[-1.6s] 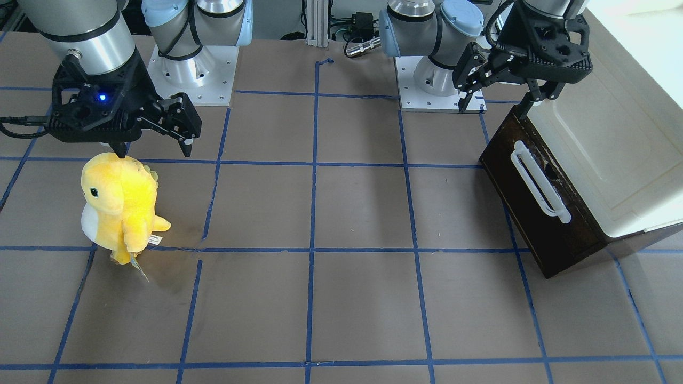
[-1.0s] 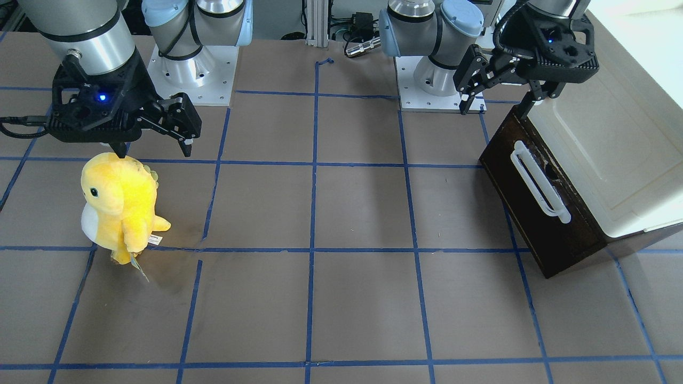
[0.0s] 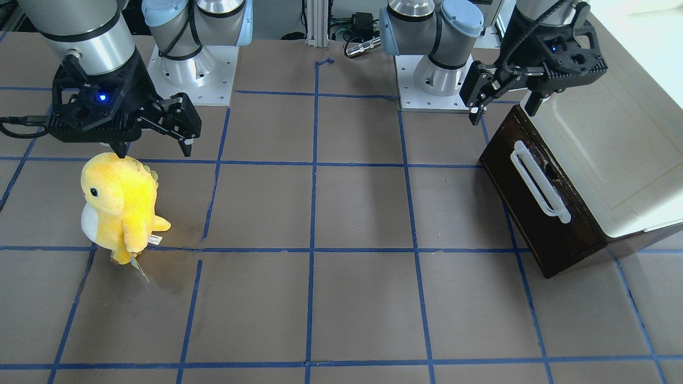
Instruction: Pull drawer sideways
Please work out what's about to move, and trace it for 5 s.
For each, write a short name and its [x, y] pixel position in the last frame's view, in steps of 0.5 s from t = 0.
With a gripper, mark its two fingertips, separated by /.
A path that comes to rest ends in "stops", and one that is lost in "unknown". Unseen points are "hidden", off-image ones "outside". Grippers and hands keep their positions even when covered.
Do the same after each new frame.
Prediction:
robot's left gripper: [522, 114]/[474, 122] [509, 138]/[464, 158] [516, 153]/[477, 177] [520, 161]/[484, 184] [534, 167]/[499, 189] [543, 185]/[509, 204] [546, 192]/[514, 207] [543, 191]/[512, 204] [545, 188]/[515, 200] [546, 186]/[520, 197] [544, 188]/[526, 195]

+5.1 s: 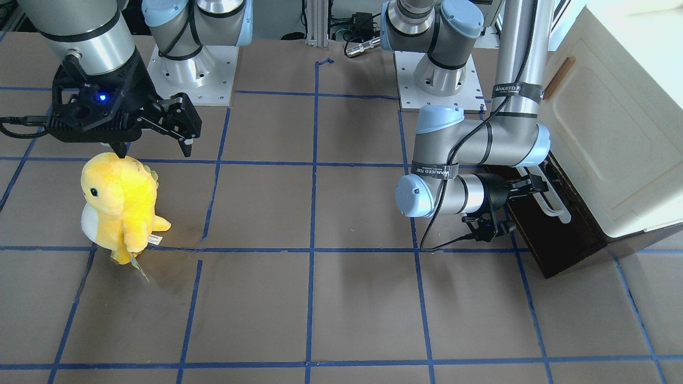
dark wooden drawer with white handle: [545, 189] [545, 189] [545, 189] [545, 189] [546, 190] [546, 191] [544, 192] [542, 192] [538, 193] [534, 194] [531, 195]
robot's left gripper: [544, 188]/[527, 195] [544, 189]/[528, 195] [543, 189]/[530, 194] [541, 189]/[532, 193] [541, 191]/[533, 194] [540, 194]/[532, 197] [535, 195]/[527, 198] [531, 196]/[523, 199] [525, 198]/[517, 202] [516, 201]/[508, 204] [510, 203]/[502, 207]

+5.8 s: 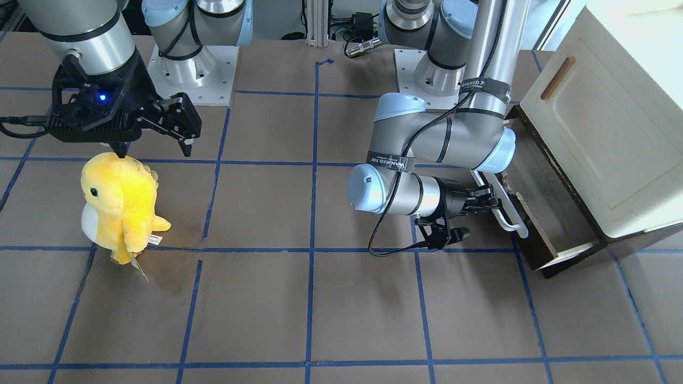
robot's left gripper: [500, 206]/[492, 209] [499, 206]/[490, 210] [503, 201]/[468, 214] [458, 192]/[413, 199] [463, 148]/[411, 148] [484, 128]/[436, 122] [505, 128]/[450, 121] [514, 134]/[461, 127] [516, 132]/[462, 126] [524, 129]/[470, 125] [522, 133]/[468, 129]

